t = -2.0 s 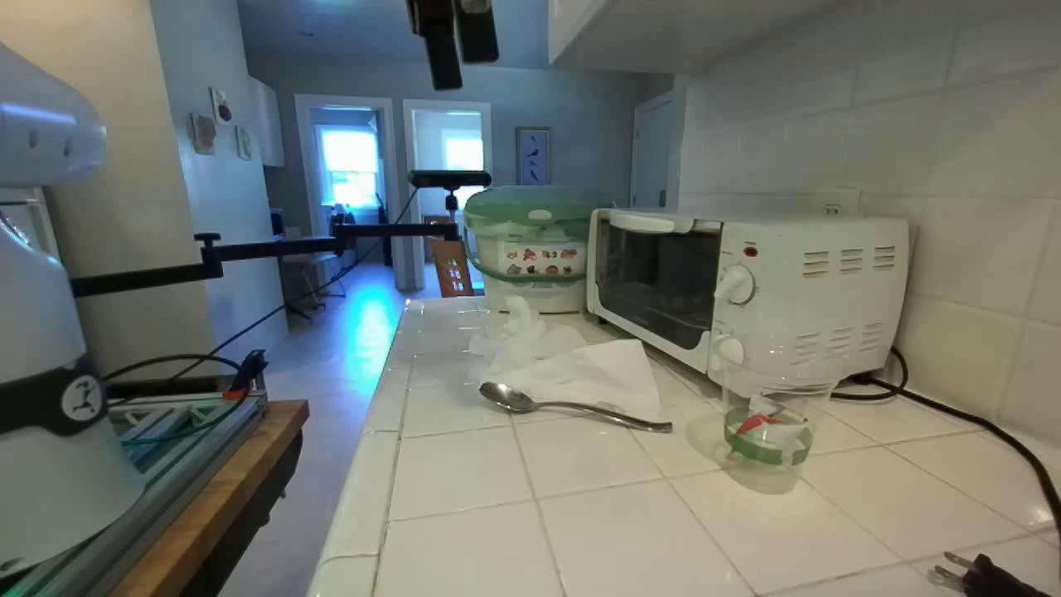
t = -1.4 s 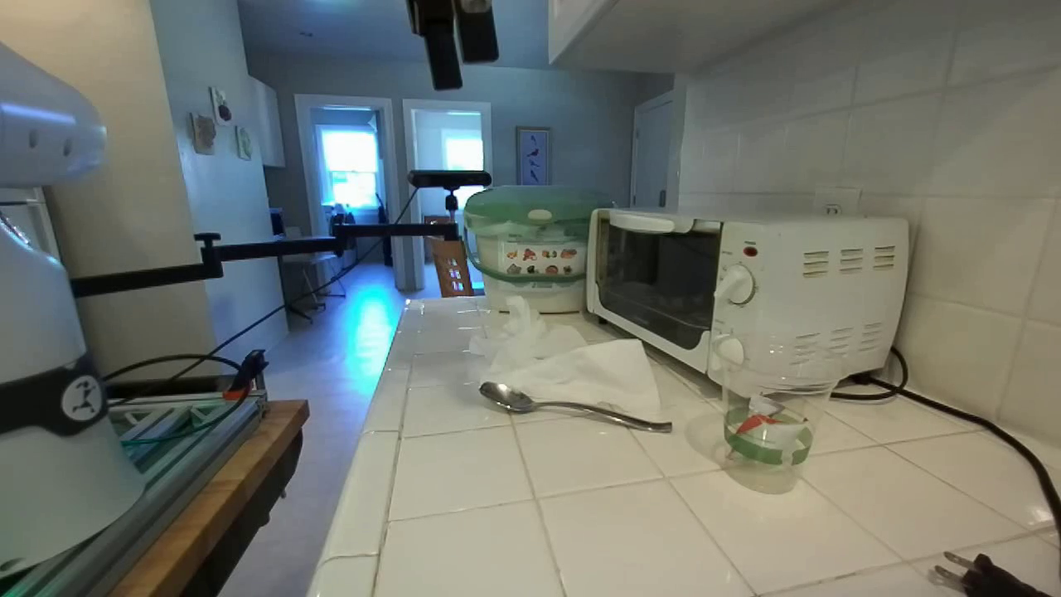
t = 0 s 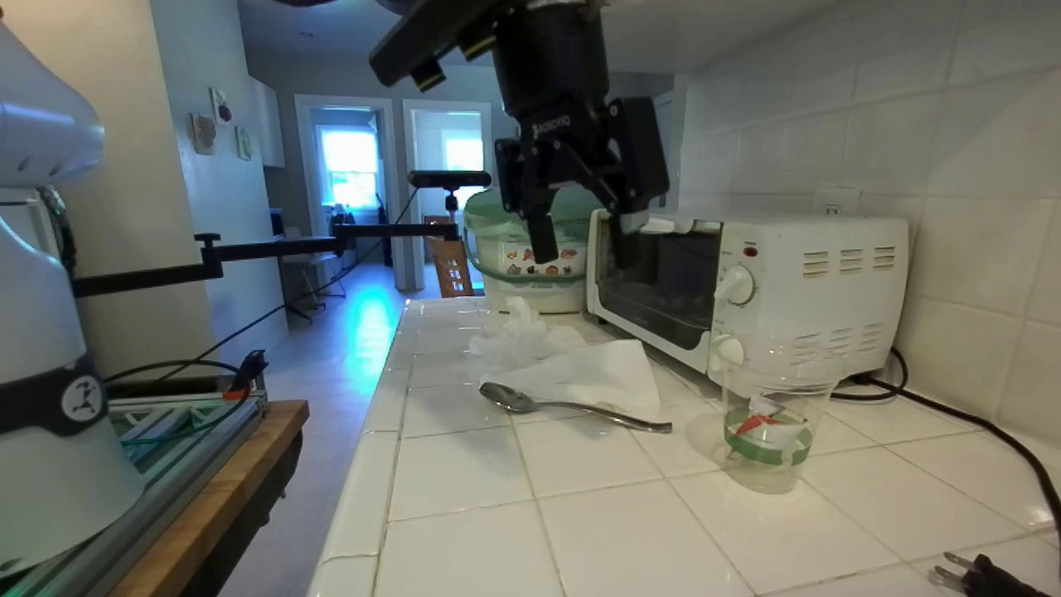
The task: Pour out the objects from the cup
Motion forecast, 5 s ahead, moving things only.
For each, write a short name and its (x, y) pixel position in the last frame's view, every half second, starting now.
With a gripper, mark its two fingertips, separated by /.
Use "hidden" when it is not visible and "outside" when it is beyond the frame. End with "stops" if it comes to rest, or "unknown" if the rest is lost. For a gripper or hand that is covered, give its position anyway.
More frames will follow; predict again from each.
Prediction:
clear plastic cup with green band: (773, 415) (773, 415) (773, 415) (773, 415) (773, 415) (773, 415) (773, 415) (774, 411) (776, 408) (745, 365) (703, 322)
red and white sauce packet: (768, 428) (768, 428) (768, 428) (768, 428) (768, 428) (768, 428) (768, 428) (766, 425) (764, 421) (730, 378) (691, 337)
gripper: (631, 267)/(552, 264) (693, 299)/(596, 300) (729, 312)/(626, 316) (749, 327)/(643, 331) (753, 347)/(659, 349) (751, 365)/(670, 366) (749, 367)/(696, 368) (737, 371)/(708, 372) (733, 365)/(726, 365) (717, 317)/(710, 317) (680, 277)/(674, 276)

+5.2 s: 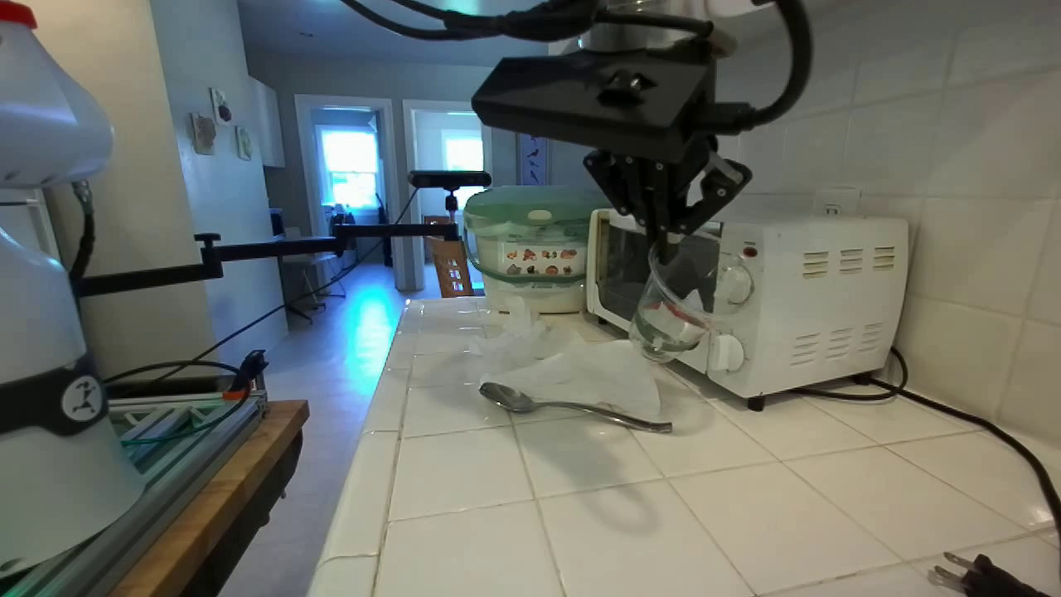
clear plastic cup with green band: (685, 305) (651, 287) (623, 287) (588, 273) (577, 251) (569, 229) (560, 207) (560, 190) (549, 174) (535, 160) (532, 148)
red and white sauce packet: (675, 320) (643, 305) (615, 305) (576, 293) (567, 265) (559, 236) (552, 207) (551, 189) (534, 171) (521, 173) (524, 403)
gripper: (667, 262)/(661, 260) (633, 255)/(628, 253) (606, 256)/(602, 252) (575, 246)/(573, 242) (571, 214)/(569, 209) (570, 197)/(569, 192) (565, 179)/(564, 174) (562, 160)/(562, 155) (551, 145)/(551, 139) (539, 130)/(539, 124) (538, 119)/(538, 113)

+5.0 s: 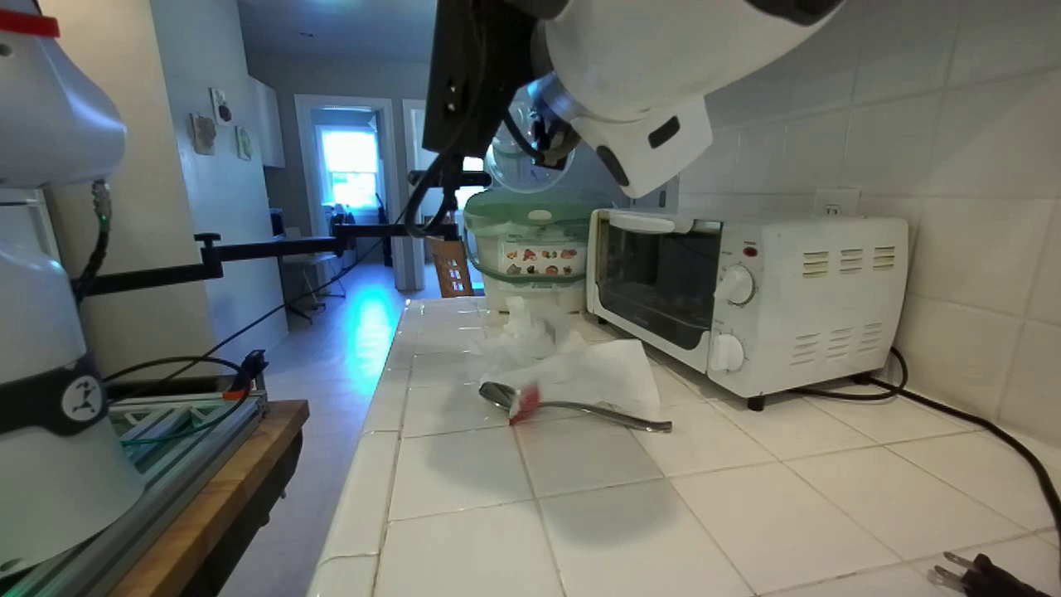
clear plastic cup with green band: (532, 148) (540, 157) (563, 198) (586, 242) (611, 288) (649, 343) (704, 408) (748, 467) (764, 484) stops
red and white sauce packet: (524, 403) (570, 447) stops
gripper: (538, 119)/(538, 113) (546, 135)/(547, 130) (567, 196)/(568, 191) (598, 231)/(597, 227) (603, 255)/(601, 252) (631, 296)/(627, 294) (688, 343)/(682, 342) (707, 393)/(699, 392) (721, 399)/(702, 399) (759, 384)/(683, 386) (732, 252)/(636, 282)

